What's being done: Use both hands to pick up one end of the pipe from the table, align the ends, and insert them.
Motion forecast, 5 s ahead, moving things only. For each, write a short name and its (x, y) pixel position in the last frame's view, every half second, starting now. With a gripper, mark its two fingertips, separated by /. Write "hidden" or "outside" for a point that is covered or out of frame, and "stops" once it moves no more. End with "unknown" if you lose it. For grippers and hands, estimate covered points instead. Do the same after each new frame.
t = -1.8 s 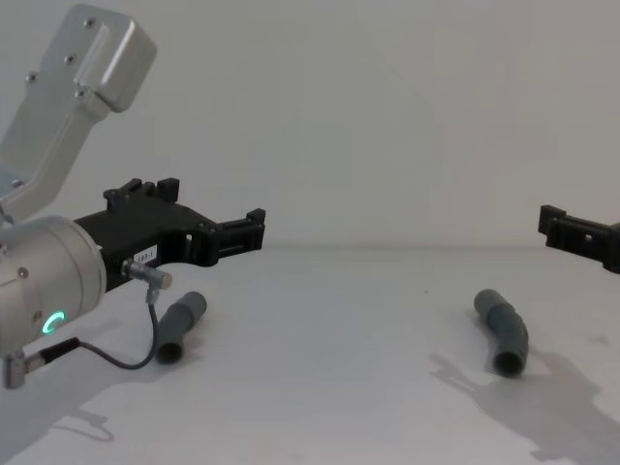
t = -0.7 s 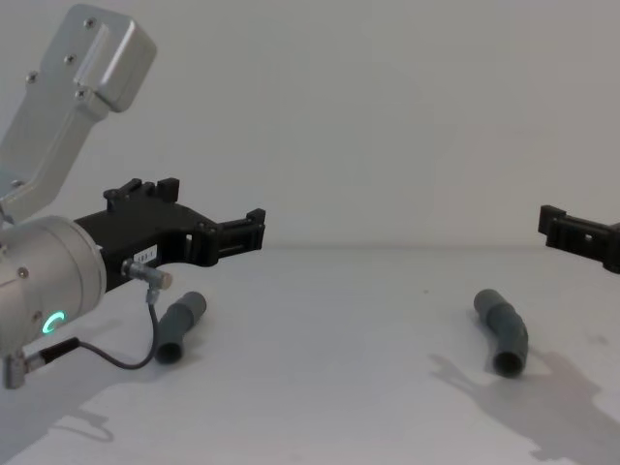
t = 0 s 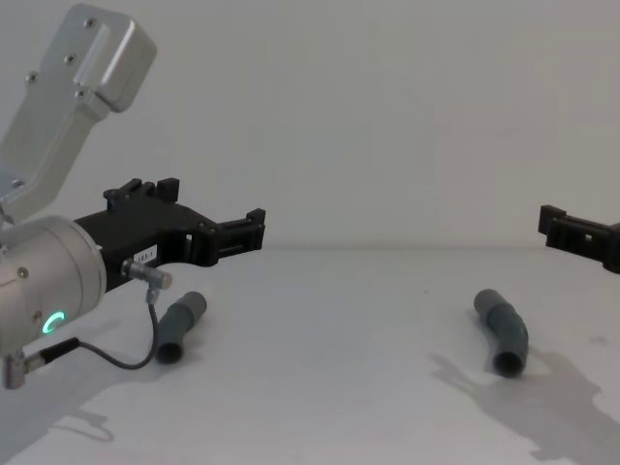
robot's left gripper: (180, 184)/(261, 216) (180, 184)/(261, 216) (180, 184)/(261, 216) (180, 184)/(261, 216) (169, 188)/(252, 215) (125, 214)/(209, 226) (107, 240)/(190, 250) (120, 263)/(198, 272) (130, 280)/(205, 289) (137, 286)/(211, 295) (144, 296)/(217, 304)

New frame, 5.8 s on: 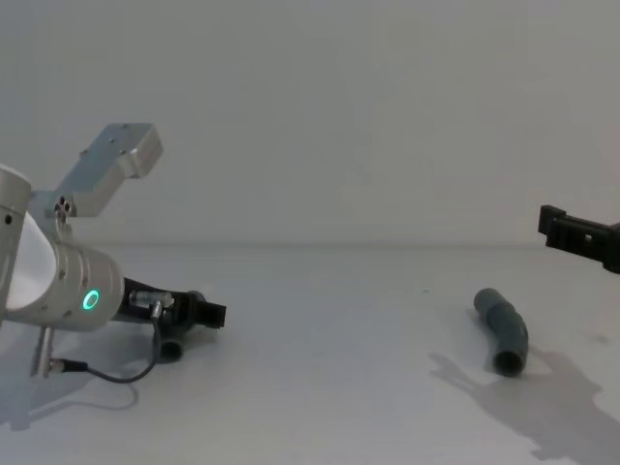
robot's left gripper: (145, 309)/(217, 317) (160, 313)/(203, 317) (169, 314)/(193, 317) stops
robot's right gripper: (539, 213)/outside (539, 213)/outside (539, 213)/outside (528, 215)/(617, 202) (485, 249)/(572, 234) (463, 266)/(546, 248) (465, 279)/(547, 263) (468, 285)/(550, 276) (471, 302)/(553, 294) (470, 309)/(551, 301) (465, 318)/(546, 312)

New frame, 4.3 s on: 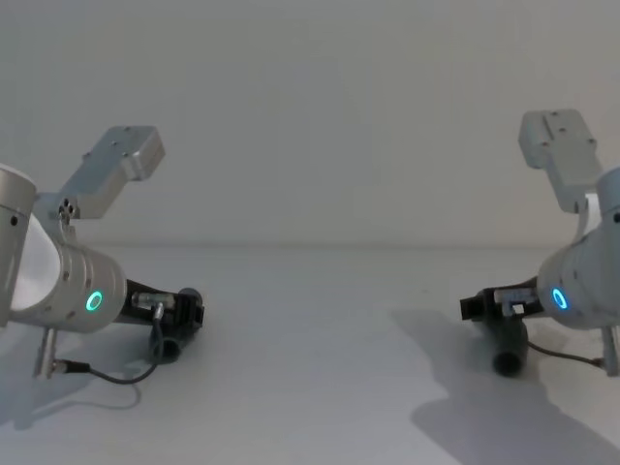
gray corrugated pipe: (506, 329) (506, 329) (511, 328) (511, 328) (511, 327) (504, 326) (490, 308) (475, 279) (458, 266) (447, 270) (441, 288)
robot's right gripper: (472, 306)/(553, 297) (466, 315)/(548, 308) (470, 320)/(536, 316) (489, 321)/(516, 319) (492, 322)/(514, 320) (488, 322)/(510, 320) (467, 299)/(488, 295) (446, 268)/(465, 262) (423, 254)/(440, 244) (407, 261)/(421, 247) (398, 288)/(407, 267)

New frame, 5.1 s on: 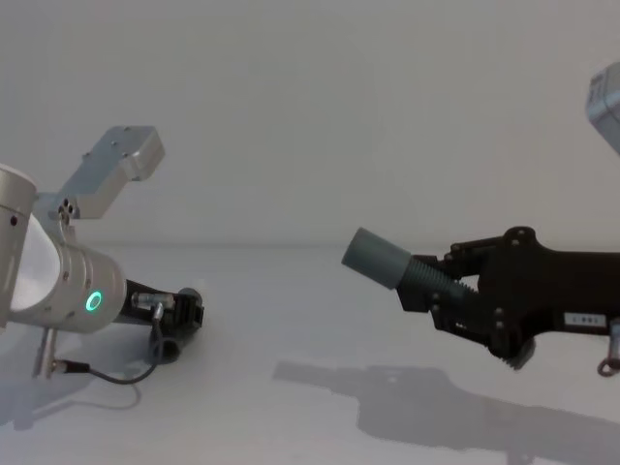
gray pipe with white connector: (177, 323) (176, 311) (174, 300) (182, 275) (202, 251) (222, 250) (234, 254) (246, 255) (264, 263) (277, 273) (286, 279)
gray corrugated pipe: (440, 293) (440, 300) (441, 307) (441, 310) (441, 310) (447, 307) (470, 304) (497, 304) (511, 306) (515, 290) (515, 280)
robot's left gripper: (168, 315)/(193, 317) (169, 314)/(193, 317) (167, 301)/(192, 306) (182, 264)/(205, 272) (213, 237)/(232, 248) (239, 237)/(256, 251) (252, 242)/(267, 258) (264, 244)/(278, 260) (283, 251)/(295, 267) (296, 268)/(307, 284) (304, 274)/(314, 290)
robot's right gripper: (398, 292)/(407, 270) (402, 313)/(408, 288) (404, 320)/(409, 294) (404, 322)/(409, 296) (405, 322)/(409, 296) (406, 320)/(411, 294) (436, 319)/(438, 291) (467, 318)/(468, 290) (486, 319)/(487, 293) (493, 303)/(495, 279) (492, 291)/(494, 265)

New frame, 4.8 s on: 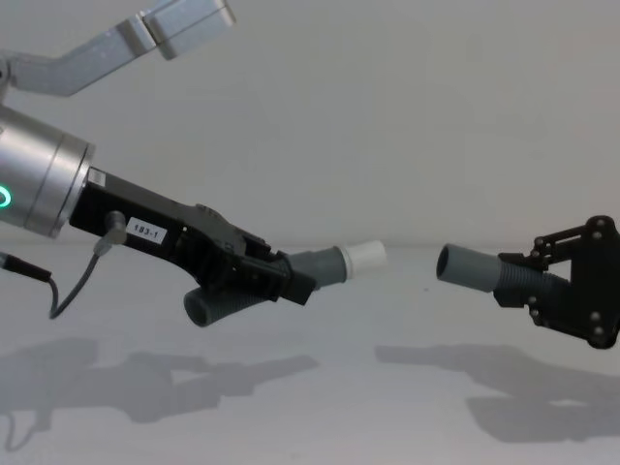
gray pipe with white connector: (284, 279) (289, 280) (299, 278) (302, 277) stops
gray corrugated pipe: (516, 281) (512, 278) (507, 276) (505, 275) (503, 273) (501, 271) (497, 266) (494, 262) (492, 262) stops
robot's left gripper: (301, 273)/(311, 289) (307, 274)/(317, 290) (318, 273)/(327, 289) (323, 273)/(332, 288) (323, 273)/(332, 288) (325, 272)/(332, 287) (327, 272)/(334, 286) (327, 272)/(334, 286) (326, 270)/(333, 284) (323, 271)/(330, 285) (324, 275)/(331, 289)
robot's right gripper: (494, 293)/(496, 268) (489, 292)/(490, 265) (483, 290)/(484, 263) (480, 286)/(481, 258) (479, 287)/(479, 259) (478, 287)/(477, 259) (473, 281)/(472, 253) (469, 277)/(468, 249) (468, 280)/(467, 252) (468, 285)/(467, 256) (465, 279)/(464, 251)

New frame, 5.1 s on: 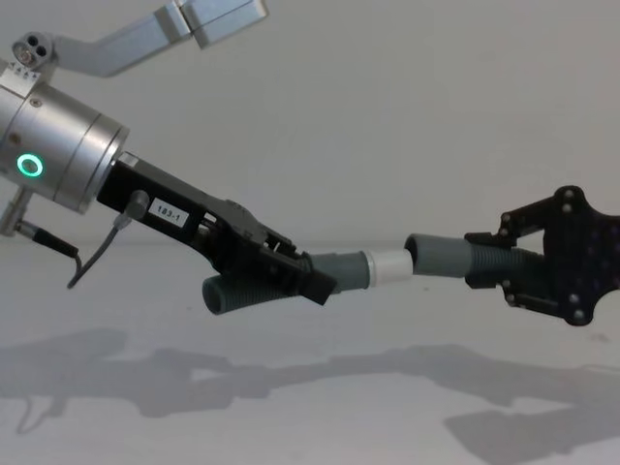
gray corrugated pipe: (488, 262) (485, 265) (483, 284) (483, 293) (484, 291) (486, 283) (488, 278) (487, 293) (483, 296) (479, 277) (477, 267)
robot's left gripper: (325, 276)/(331, 290) (323, 275)/(330, 290) (320, 273)/(327, 288) (320, 274)/(326, 289) (323, 277)/(329, 291) (324, 279)/(330, 294) (324, 276)/(330, 290) (326, 274)/(332, 288) (330, 274)/(336, 289) (338, 276)/(344, 291) (335, 277)/(341, 291)
robot's right gripper: (465, 278)/(464, 250) (460, 281)/(459, 253) (460, 300)/(458, 271) (461, 309)/(458, 280) (460, 307)/(458, 278) (462, 297)/(461, 270) (463, 293)/(462, 265) (463, 309)/(461, 280) (460, 313)/(457, 284) (454, 292)/(453, 264) (453, 279)/(453, 250)

